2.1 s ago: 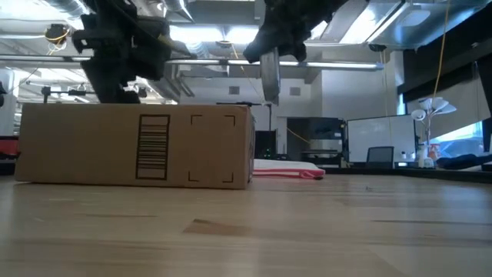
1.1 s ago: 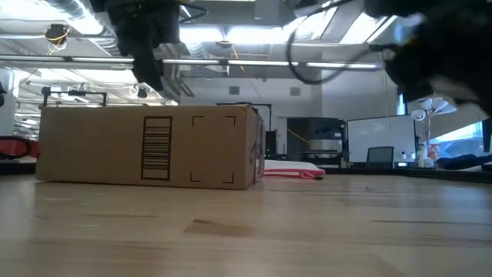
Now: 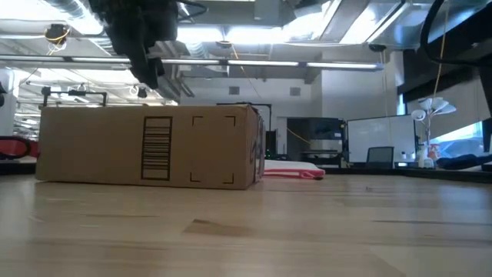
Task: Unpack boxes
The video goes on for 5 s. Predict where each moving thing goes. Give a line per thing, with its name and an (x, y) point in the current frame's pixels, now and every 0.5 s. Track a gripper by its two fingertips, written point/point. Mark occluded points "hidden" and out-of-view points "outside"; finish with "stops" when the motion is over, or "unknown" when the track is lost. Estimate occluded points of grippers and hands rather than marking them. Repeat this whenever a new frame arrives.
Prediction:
brown cardboard box: (151, 146) (139, 144) (130, 142) (135, 140) (134, 140) (134, 142) (140, 141) (154, 138) (168, 135) (171, 133) (167, 131)
left gripper: (152, 88)/(158, 86) (145, 100)/(156, 99) (139, 109)/(156, 109) (143, 108)/(160, 108) (147, 110)/(164, 110) (153, 113)/(167, 113) (157, 111)/(170, 111) (163, 99)/(176, 99) (170, 86)/(182, 86) (171, 76)/(182, 76) (167, 68)/(178, 68)
right gripper: outside outside (283, 52)/(294, 79) (234, 77)/(248, 93) (224, 101)/(249, 111) (229, 94)/(260, 107) (206, 92)/(238, 107) (207, 77)/(237, 93) (209, 62)/(235, 79) (212, 54)/(235, 70) (216, 52)/(237, 63)

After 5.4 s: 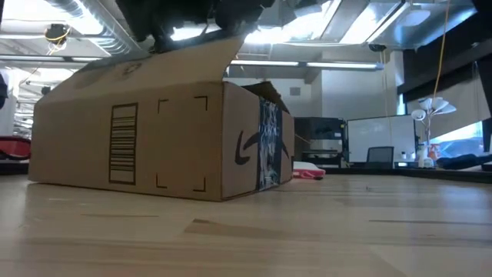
brown cardboard box: (163, 129) (168, 126) (158, 123) (174, 116) (172, 102) (167, 94) (176, 91) (181, 86) (178, 85) (177, 88) (183, 113)
left gripper: (164, 62)/(175, 62) (152, 58)/(165, 60) (127, 60)/(150, 52) (127, 50)/(147, 45) (132, 28)/(151, 28) outside outside outside outside (93, 12)/(100, 9) (78, 69)/(89, 63)
right gripper: (219, 50)/(238, 58) (242, 48)/(260, 52) (250, 46)/(268, 48) (253, 48)/(270, 49) (248, 55)/(265, 53) (248, 58)/(264, 55) (253, 58)/(269, 54) (256, 58)/(272, 54) (261, 68)/(274, 64) (269, 81)/(278, 77) (268, 81)/(291, 74)

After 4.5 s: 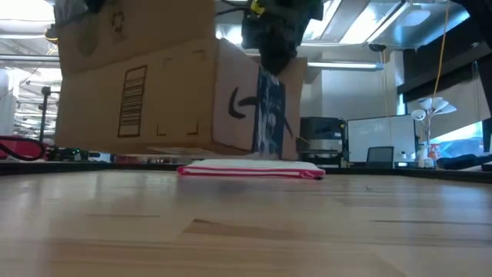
brown cardboard box: (177, 88) (183, 113) (177, 120) (176, 120) (174, 119) (168, 112) (138, 112) (132, 112) (193, 111) (255, 109) (258, 109)
left gripper: (93, 12)/(100, 9) (78, 69)/(89, 63) (79, 66)/(90, 60) (80, 64)/(91, 58) (81, 62)/(92, 56) (79, 51)/(89, 45) (41, 41)/(53, 37) (15, 28)/(29, 23) outside outside outside
right gripper: (269, 81)/(278, 77) (268, 81)/(291, 74) (272, 60)/(297, 79) (247, 73)/(274, 84) (223, 87)/(252, 88) (251, 111)/(262, 110) (259, 119)/(268, 120) (256, 119)/(262, 118) outside outside outside

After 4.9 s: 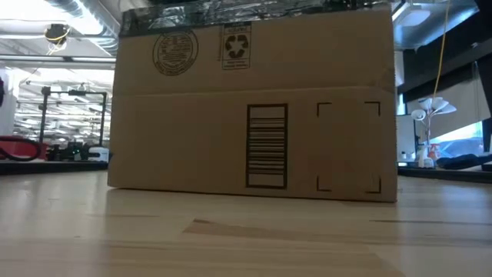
brown cardboard box: (255, 109) (271, 109) (308, 112) (308, 114) (307, 115) (307, 115) (307, 115) (307, 114) (306, 112) stops
left gripper: outside (155, 75)/(174, 79) (171, 99)/(181, 95) (175, 81)/(192, 77) (182, 68)/(204, 64) (198, 71)/(218, 68) (214, 74)/(233, 72) (213, 72)/(230, 70) (201, 65)/(217, 65) (213, 62)/(228, 62) (191, 54)/(208, 52)
right gripper: outside (281, 100)/(296, 100) (307, 104)/(323, 104) (307, 104)/(322, 104) (306, 104)/(321, 104) (305, 104)/(321, 104) (305, 104)/(320, 104) (303, 98)/(318, 98) (300, 88)/(315, 88) (296, 88)/(311, 88) (294, 81)/(310, 81)

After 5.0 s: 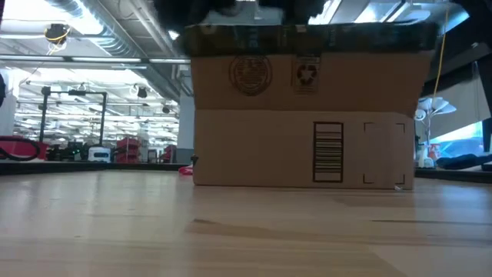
brown cardboard box: (307, 110) (305, 110) (303, 111) (304, 108) (306, 107) (309, 106) (303, 111) (299, 112) (293, 111) (285, 111) (272, 113)
left gripper: (191, 54)/(208, 52) (187, 54)/(208, 52) (183, 55)/(208, 51) (191, 45)/(215, 42) (198, 40)/(218, 37) (200, 58)/(219, 50) (203, 77)/(221, 69) (202, 83)/(220, 75) (204, 83)/(221, 75) (199, 78)/(214, 72) (188, 76)/(201, 70)
right gripper: (294, 81)/(310, 81) (292, 81)/(307, 81) (290, 81)/(305, 81) (281, 81)/(296, 81) (278, 77)/(294, 77) (278, 77)/(294, 77) (274, 87)/(289, 87) (270, 95)/(285, 95) (269, 96)/(284, 96) (261, 96)/(277, 96) (248, 96)/(263, 96)

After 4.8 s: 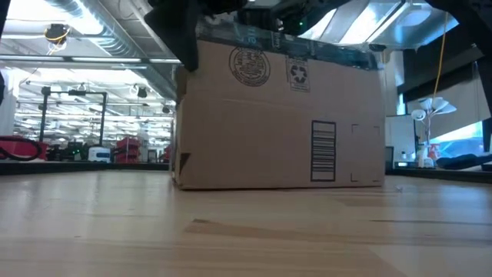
brown cardboard box: (277, 112) (264, 114) (258, 116) (251, 119) (237, 118) (219, 85) (210, 76) (207, 75) (204, 75) (217, 76) (227, 77)
left gripper: (191, 72)/(204, 66) (183, 82)/(197, 77) (174, 107)/(191, 100) (177, 130)/(192, 120) (171, 116)/(186, 109) (109, 43)/(125, 36) (100, 23)/(118, 19) (98, 21)/(116, 19) (94, 21)/(111, 19) outside outside
right gripper: (250, 96)/(265, 96) (245, 96)/(260, 96) (240, 96)/(258, 96) (229, 94)/(254, 98) (219, 86)/(250, 95) outside outside outside outside outside outside

